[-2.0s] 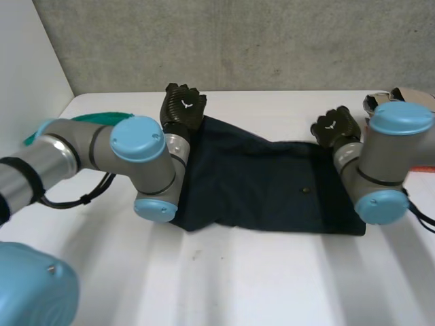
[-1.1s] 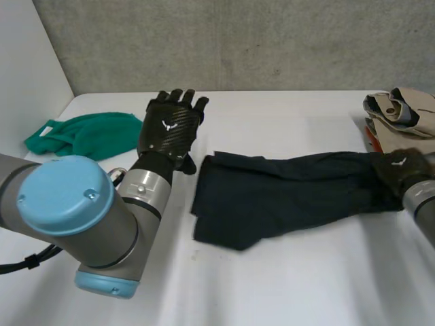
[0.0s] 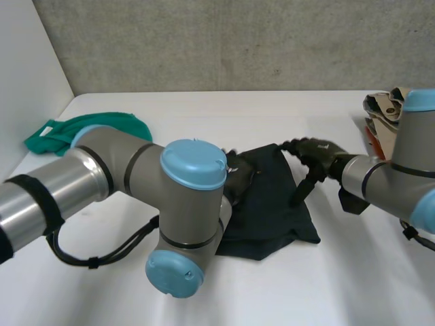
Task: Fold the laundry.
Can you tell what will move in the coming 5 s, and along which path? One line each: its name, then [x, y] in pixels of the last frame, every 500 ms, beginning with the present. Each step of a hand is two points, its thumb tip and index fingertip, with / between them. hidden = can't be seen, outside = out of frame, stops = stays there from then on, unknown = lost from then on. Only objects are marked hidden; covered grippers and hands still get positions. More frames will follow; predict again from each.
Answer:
dark navy shorts: [257, 205] [253, 207] [249, 206] [339, 102] [409, 65] [410, 104] stops
green towel: [90, 137] hidden [90, 137] hidden hidden [90, 137] [90, 137] [90, 137] [93, 132] [147, 145] [205, 202]
left robot hand: [239, 202]/[256, 170] [221, 170]/[244, 109] [251, 190]/[307, 112] [252, 154]/[306, 62] [253, 134]/[305, 36] [260, 150]/[313, 57] [242, 50]/[281, 12] [160, 92]/[184, 60] [91, 147]/[100, 108] [154, 123]/[161, 90] [152, 180]/[170, 117]
right robot hand: [293, 204]/[280, 147] [307, 192]/[278, 134] [273, 239]/[254, 194] outside outside outside outside outside [320, 219]/[287, 166] [329, 209]/[298, 153] [330, 240]/[293, 181]

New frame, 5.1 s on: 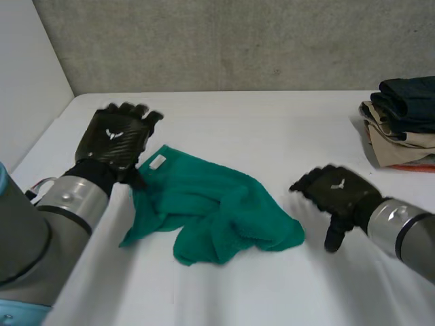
green towel: [209, 207] [209, 207] [231, 139] [249, 190] [235, 178] [220, 167] [219, 145] [241, 110] [236, 137] [231, 163] [229, 174]
left robot hand: [142, 187]/[161, 116] [145, 209]/[158, 175] [88, 109]/[92, 80] [147, 177]/[155, 151] [125, 138]/[131, 115] [104, 99]/[106, 80] [95, 68]/[96, 50] [105, 46]/[107, 30] [106, 124]/[113, 94] [106, 201]/[119, 158] [110, 244]/[127, 197]
right robot hand: [330, 249]/[291, 189] [283, 231]/[261, 197] [338, 112]/[313, 80] [296, 121]/[265, 72] [331, 126]/[308, 89] [367, 131]/[350, 105] [387, 108]/[375, 88] [383, 42]/[372, 20] [360, 113]/[344, 88] [337, 185]/[316, 155] [326, 216]/[303, 185]

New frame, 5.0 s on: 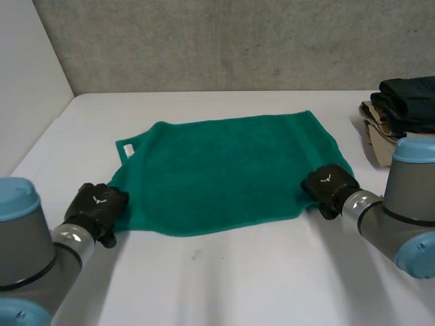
green towel: [229, 174] [229, 174] [239, 173] [235, 162] [192, 128] [199, 150] [239, 184] [232, 64] [223, 159] [222, 217] [224, 208]
left robot hand: [110, 244]/[127, 197] [127, 218]/[139, 186] [120, 190]/[129, 166] [140, 134]/[147, 112] [141, 34]/[148, 8] [88, 81]/[91, 59] [99, 143]/[104, 125] [88, 63]/[92, 41] [80, 193]/[93, 170] [84, 249]/[100, 217] [94, 214]/[107, 168]
right robot hand: [326, 216]/[303, 185] [327, 219]/[304, 187] [338, 196]/[322, 160] [324, 226]/[306, 173] [275, 200]/[286, 148] [399, 128]/[391, 98] [394, 122]/[379, 105] [389, 34]/[381, 22] [396, 165]/[373, 145] [388, 221]/[362, 191] [371, 187]/[351, 148]

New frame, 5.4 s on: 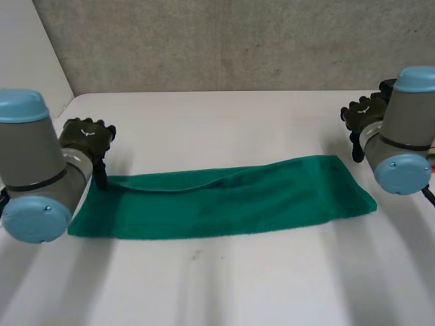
green towel: [226, 201] [253, 202] [270, 204] [243, 210] [234, 209] [245, 211] [254, 215] [249, 214] [241, 213] stops
left robot hand: [102, 185]/[113, 130] [109, 188]/[124, 129] [116, 191]/[135, 128] [125, 192]/[146, 125] [139, 196]/[165, 126] [193, 215]/[215, 150] [209, 214]/[222, 160] [167, 196]/[176, 142] [184, 194]/[197, 122] [210, 215]/[220, 149] [211, 204]/[231, 136]
right robot hand: [358, 160]/[343, 113] [400, 175]/[385, 142] [414, 192]/[397, 166] [314, 217]/[285, 175] [270, 205]/[242, 167] [297, 212]/[275, 180] [324, 231]/[304, 197] [279, 239]/[258, 205] [242, 220]/[217, 168] [268, 217]/[244, 159] [271, 230]/[243, 175]

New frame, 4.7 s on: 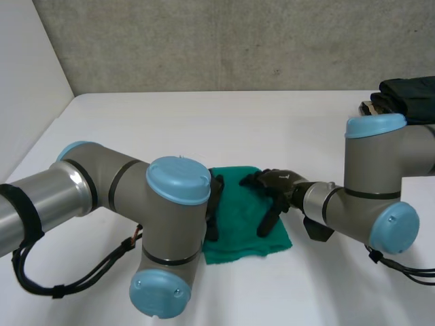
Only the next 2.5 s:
green towel: [241, 215] [241, 215] [239, 215] [232, 178] [307, 142] [382, 106]
left robot hand: [213, 238]/[221, 177] [210, 182]/[237, 109] [252, 211]/[309, 134] [246, 187]/[307, 112] [250, 173]/[308, 88] [255, 159]/[310, 63]
right robot hand: [262, 234]/[241, 183] [277, 228]/[245, 169] [252, 255]/[222, 201] [245, 194]/[226, 166] outside outside

